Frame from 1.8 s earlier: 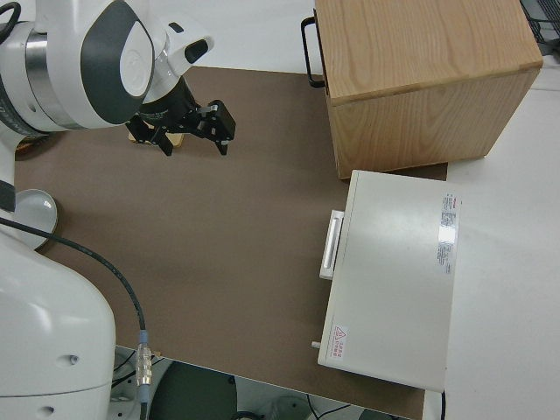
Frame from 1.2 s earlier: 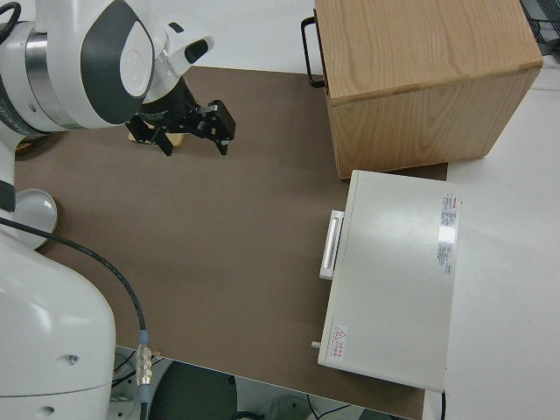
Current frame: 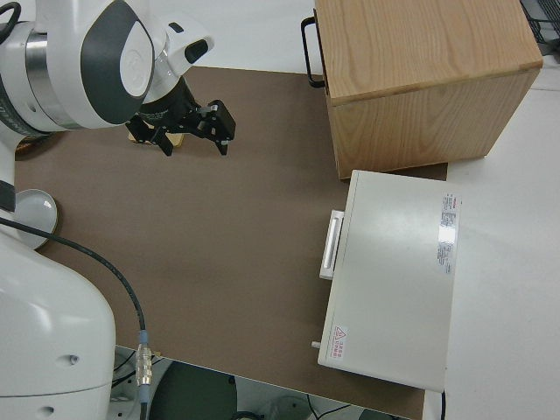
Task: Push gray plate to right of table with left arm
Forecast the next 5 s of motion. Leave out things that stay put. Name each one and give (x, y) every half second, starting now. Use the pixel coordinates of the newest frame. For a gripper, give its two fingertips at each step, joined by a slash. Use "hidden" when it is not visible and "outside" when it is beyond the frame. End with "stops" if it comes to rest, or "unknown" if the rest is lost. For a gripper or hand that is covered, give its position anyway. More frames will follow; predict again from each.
gray plate: (25, 221) (25, 221) (25, 221) (25, 221) (25, 221) (25, 221) (26, 221) (28, 221) (29, 220) (43, 222) (57, 224)

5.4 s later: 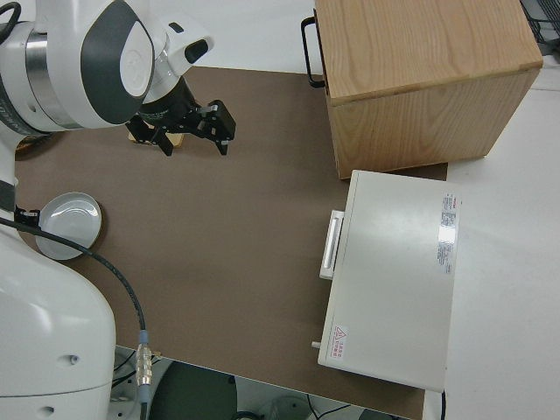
gray plate: (68, 226) (81, 226) (99, 227) (121, 230) (145, 233) (168, 235) (183, 235) (192, 234) stops
left gripper: (38, 232)/(40, 228) (51, 234)/(54, 229) (69, 238)/(71, 233) (91, 243)/(94, 237) (114, 248)/(118, 241) (138, 253)/(141, 245) (153, 255)/(157, 247) (160, 257)/(167, 249) (144, 249)/(160, 242) (94, 217)/(120, 209) (44, 184)/(79, 176)

